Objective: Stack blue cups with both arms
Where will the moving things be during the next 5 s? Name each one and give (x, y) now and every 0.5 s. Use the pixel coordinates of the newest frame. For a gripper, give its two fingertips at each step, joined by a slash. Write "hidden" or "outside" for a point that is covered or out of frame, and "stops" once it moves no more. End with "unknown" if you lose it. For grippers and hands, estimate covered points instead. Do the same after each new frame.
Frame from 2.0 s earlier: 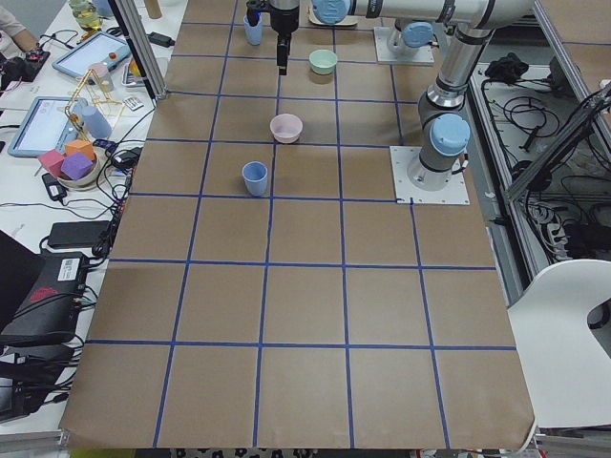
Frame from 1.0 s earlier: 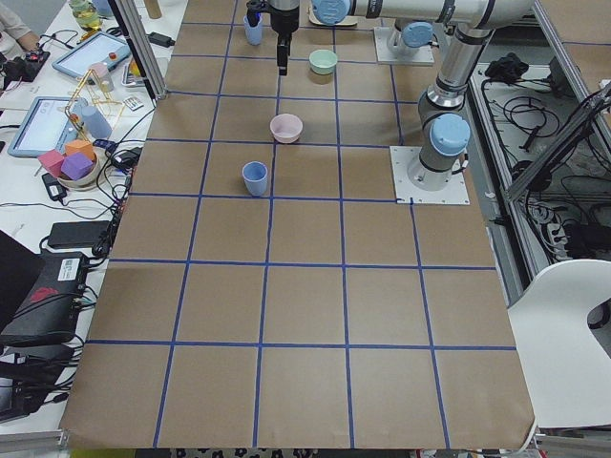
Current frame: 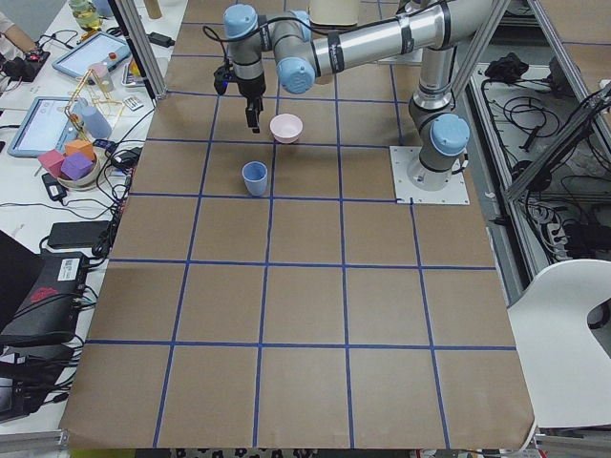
blue cup: (255, 178) (255, 178) (255, 178) (255, 174) (259, 135) (262, 96) (268, 78) (278, 83) (285, 86) stops
blue cup: hidden (253, 29) (253, 29) (253, 29) (253, 29) (253, 29) (253, 27) (252, 24) (254, 22) (263, 21) (271, 20)
left gripper: (255, 133)/(256, 126) (252, 167)/(253, 160) (252, 173)/(253, 167) (254, 169)/(255, 165) (258, 129)/(259, 126) (262, 89)/(262, 86) (268, 72)/(268, 68) (277, 75)/(277, 72) (283, 78)/(283, 74) (277, 76)/(277, 71) (272, 74)/(272, 69)
right gripper: outside outside outside outside outside (251, 21)/(251, 16) (251, 19)/(251, 15) (252, 16)/(252, 12) (254, 13)/(254, 9) (262, 11)/(262, 8) (271, 10)/(271, 6)

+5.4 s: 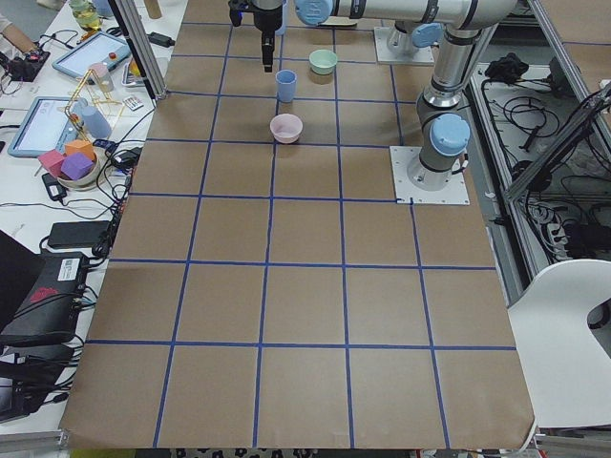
blue cup: (278, 19) (281, 40) (283, 52) (284, 57) (284, 62) (284, 68) (284, 73) stops
right gripper: (277, 9)/(277, 5) (280, 30)/(280, 27) (282, 43)/(282, 39) (284, 48)/(284, 44) (285, 54)/(285, 50) (284, 51)/(284, 47) (282, 44)/(282, 39) outside outside outside outside

